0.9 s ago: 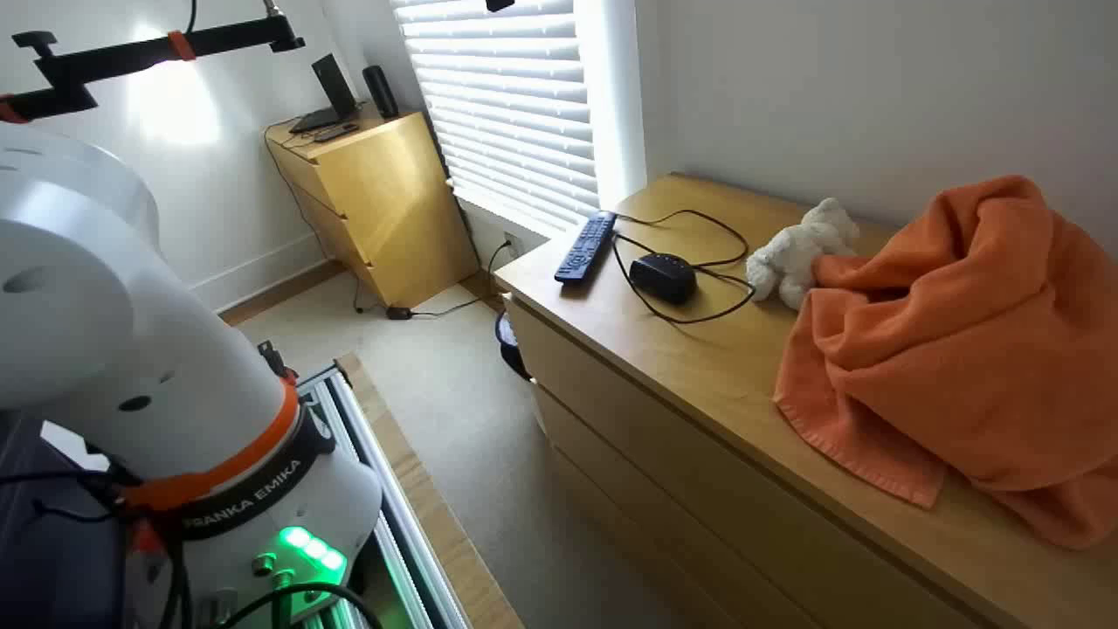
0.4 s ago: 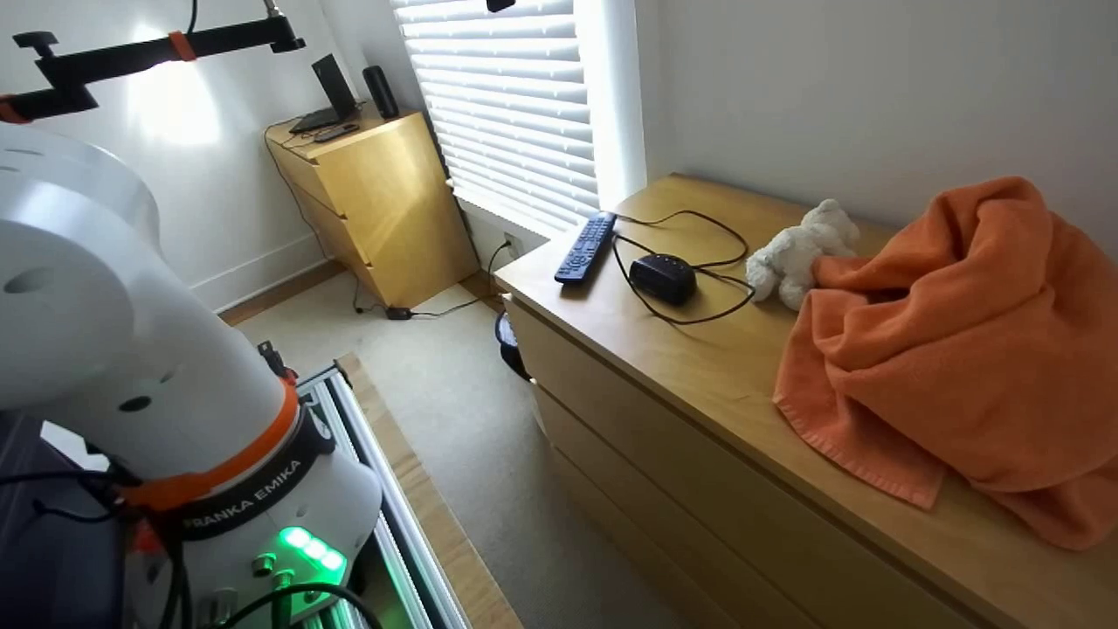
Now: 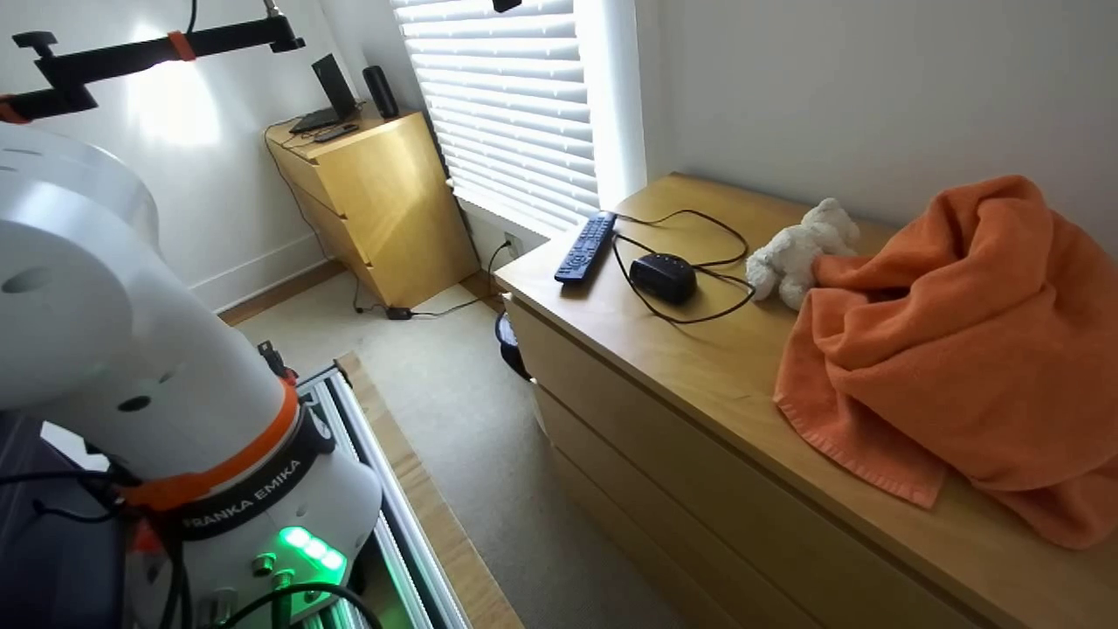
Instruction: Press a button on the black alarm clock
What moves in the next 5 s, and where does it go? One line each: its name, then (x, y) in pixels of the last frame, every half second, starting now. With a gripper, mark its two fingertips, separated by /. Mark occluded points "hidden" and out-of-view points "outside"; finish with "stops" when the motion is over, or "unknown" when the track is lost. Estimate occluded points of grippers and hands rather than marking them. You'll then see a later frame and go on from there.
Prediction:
gripper: (515, 11)/outside (561, 109)/(512, 81) (597, 182)/(555, 146) (617, 206)/(577, 172) (642, 223)/(594, 199) (647, 226)/(599, 203) (646, 227)/(599, 205) (648, 241)/(628, 231) (654, 253)/(654, 252) stops

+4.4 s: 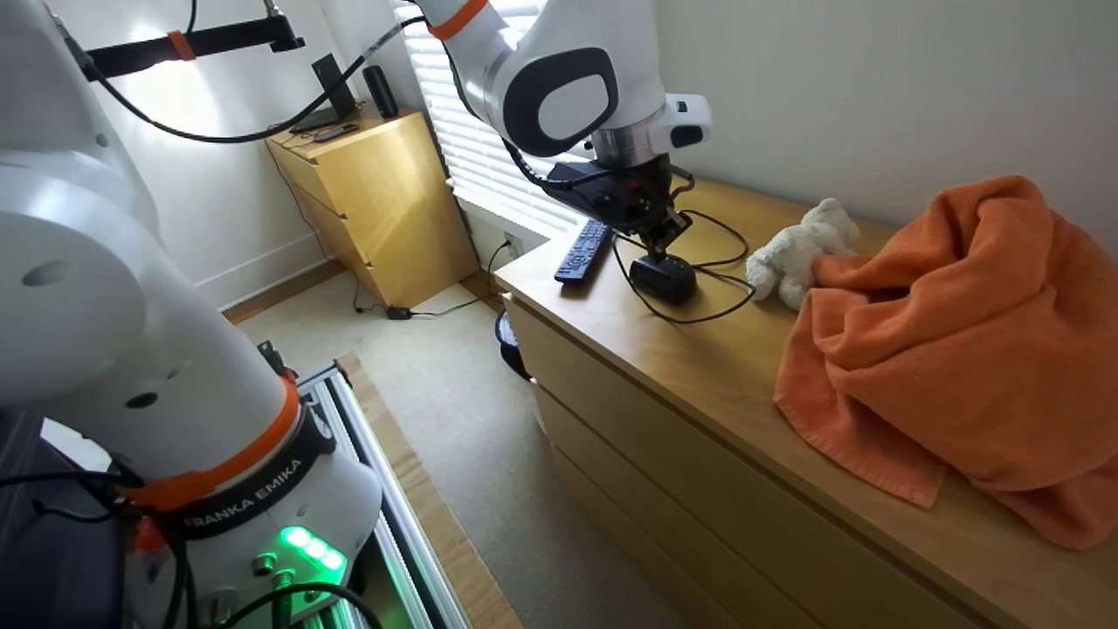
gripper: (658, 260)/(658, 260) (661, 258)/(660, 258) (660, 258)/(660, 257) (660, 261)/(659, 261) (664, 260)/(664, 260) (664, 261)/(664, 261) (665, 262)/(664, 262) (666, 261)/(665, 261) (678, 245)/(677, 244) (669, 214)/(652, 209) (671, 166)/(625, 150)

